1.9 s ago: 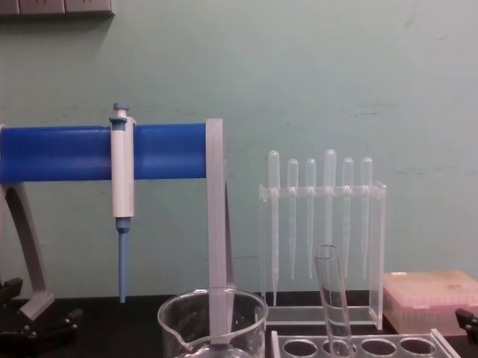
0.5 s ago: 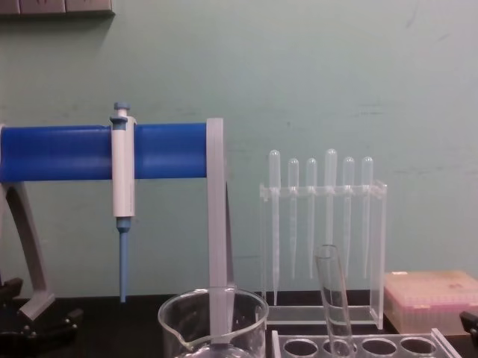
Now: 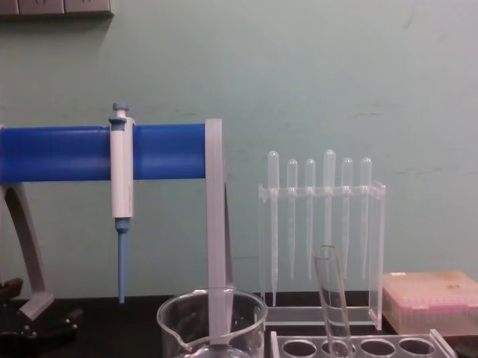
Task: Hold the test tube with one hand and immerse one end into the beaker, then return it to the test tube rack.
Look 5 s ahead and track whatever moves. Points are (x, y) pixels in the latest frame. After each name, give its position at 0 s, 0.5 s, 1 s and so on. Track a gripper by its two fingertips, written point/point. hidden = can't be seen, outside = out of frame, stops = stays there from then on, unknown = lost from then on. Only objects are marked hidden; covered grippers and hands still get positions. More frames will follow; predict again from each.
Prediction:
glass test tube: (339, 340) (339, 340) (339, 340) (339, 340) (340, 337) (346, 297) (351, 253) (352, 222) (353, 216) stops
robot's right gripper: outside outside/(398, 291) (293, 334)/(349, 274) (294, 314)/(335, 275) (312, 304)/(326, 290) (317, 266)/(332, 255) (321, 195)/(335, 190) (321, 176)/(335, 170) stops

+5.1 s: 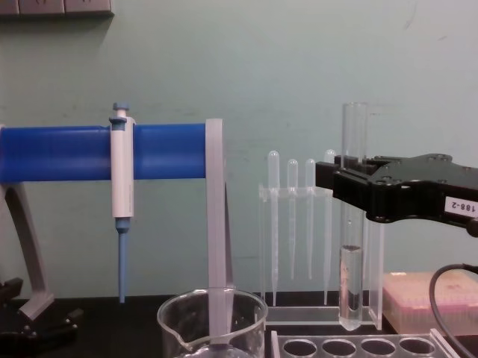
glass test tube: (353, 217) (353, 217) (353, 217) (353, 217) (353, 217) (353, 217) (315, 195) (238, 180) (210, 248) (211, 301) (211, 312)
robot's right gripper: (324, 176)/(338, 170) (324, 176)/(338, 170) (324, 176)/(338, 170) (324, 176)/(338, 170) (324, 176)/(338, 170) (324, 176)/(338, 170) (307, 157)/(321, 151) (211, 140)/(226, 137) (184, 207)/(199, 201) (184, 261)/(198, 254) (185, 274)/(199, 267)

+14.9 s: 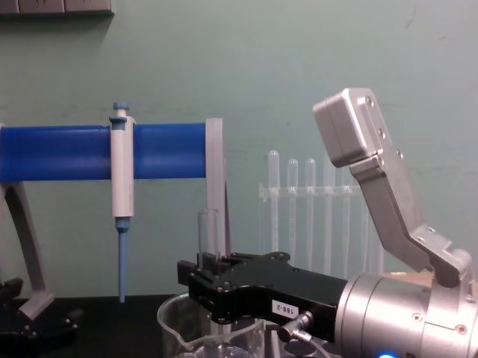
glass test tube: (211, 311) (211, 311) (211, 311) (211, 311) (211, 311) (211, 311) (210, 301) (203, 250) (221, 191) (284, 166) (347, 209)
robot's right gripper: (186, 272)/(200, 264) (186, 272)/(200, 264) (186, 272)/(200, 264) (186, 272)/(200, 264) (186, 272)/(200, 264) (186, 272)/(200, 264) (186, 272)/(200, 264) (172, 235)/(187, 228) (176, 147)/(191, 142) (268, 105)/(282, 101) (322, 173)/(335, 167)

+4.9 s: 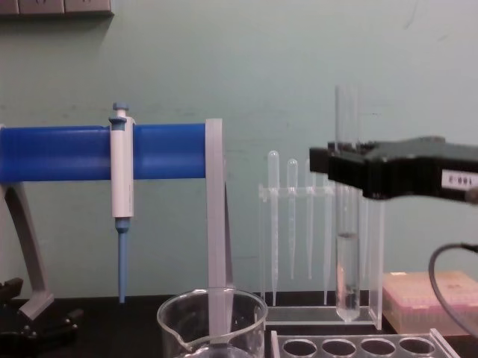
glass test tube: (347, 204) (347, 231) (347, 258) (347, 285) (344, 302) (344, 318) (343, 326) (340, 326) (336, 325) stops
robot's right gripper: (318, 162)/(332, 156) (322, 208)/(336, 202) (320, 227)/(333, 221) (319, 245)/(332, 238) (317, 266)/(330, 258) (316, 284)/(329, 276) (311, 293)/(332, 280) (327, 329)/(379, 297) (449, 313)/outside outside (468, 331)/outside

